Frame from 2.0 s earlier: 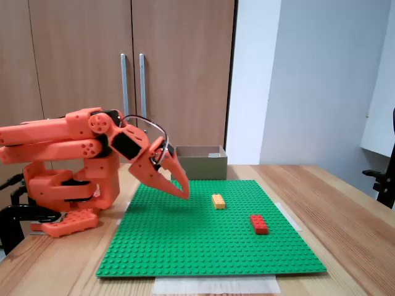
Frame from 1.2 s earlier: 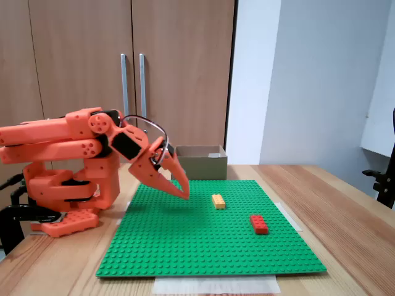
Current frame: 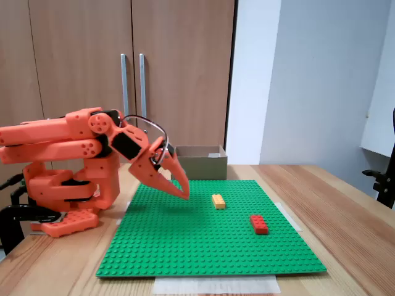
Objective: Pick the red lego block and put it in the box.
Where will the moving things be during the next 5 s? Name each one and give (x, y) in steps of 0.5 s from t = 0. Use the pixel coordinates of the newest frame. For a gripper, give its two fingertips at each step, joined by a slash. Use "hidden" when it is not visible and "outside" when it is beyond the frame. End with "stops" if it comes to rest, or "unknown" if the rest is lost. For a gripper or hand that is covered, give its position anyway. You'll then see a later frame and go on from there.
gripper: (186, 204)/(186, 204) (186, 204)/(186, 204) (186, 204)/(186, 204) (186, 204)/(186, 204) (186, 204)/(186, 204) (186, 204)/(186, 204) (186, 204)/(186, 204) (186, 204)/(186, 204) (182, 204)/(182, 204) (189, 183)/(189, 183) (202, 170)/(202, 170)

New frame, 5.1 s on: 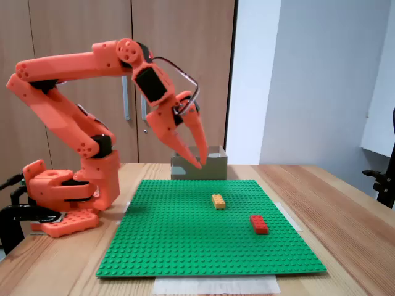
red lego block: (259, 224) (259, 224) (259, 224) (259, 224) (259, 224) (259, 224) (259, 224) (259, 224) (258, 224) (254, 224) (256, 207)
gripper: (204, 170)/(206, 169) (214, 179)/(224, 177) (225, 193)/(246, 190) (242, 202)/(264, 200) (248, 213)/(270, 212) (246, 225)/(267, 225) (248, 225)/(269, 225) (249, 226)/(266, 226) (249, 229)/(261, 228) (248, 228)/(256, 228) (250, 206)/(258, 205)

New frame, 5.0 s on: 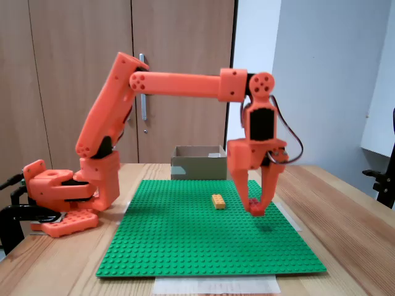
red lego block: (256, 207) (240, 155) (224, 122) (206, 118) (198, 122) (201, 138) (203, 147) hidden hidden hidden hidden
gripper: (250, 206)/(258, 205) (243, 152)/(251, 149) (218, 116)/(223, 113) (201, 113)/(205, 110) (193, 126)/(196, 123) (201, 140)/(204, 138) (197, 153)/(201, 151) (196, 164)/(199, 162) (193, 169)/(197, 168) (194, 169)/(201, 166) (201, 148)/(204, 145)

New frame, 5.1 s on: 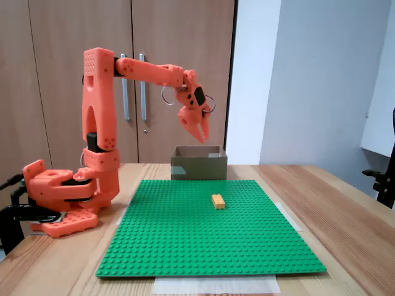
gripper: (203, 144)/(206, 142) (217, 125)/(217, 125) (242, 111)/(242, 111) (252, 113)/(252, 113) (232, 136)/(232, 136) (210, 168)/(210, 168) (196, 189)/(196, 189) (190, 199)/(190, 199) (188, 202)/(188, 202) stops

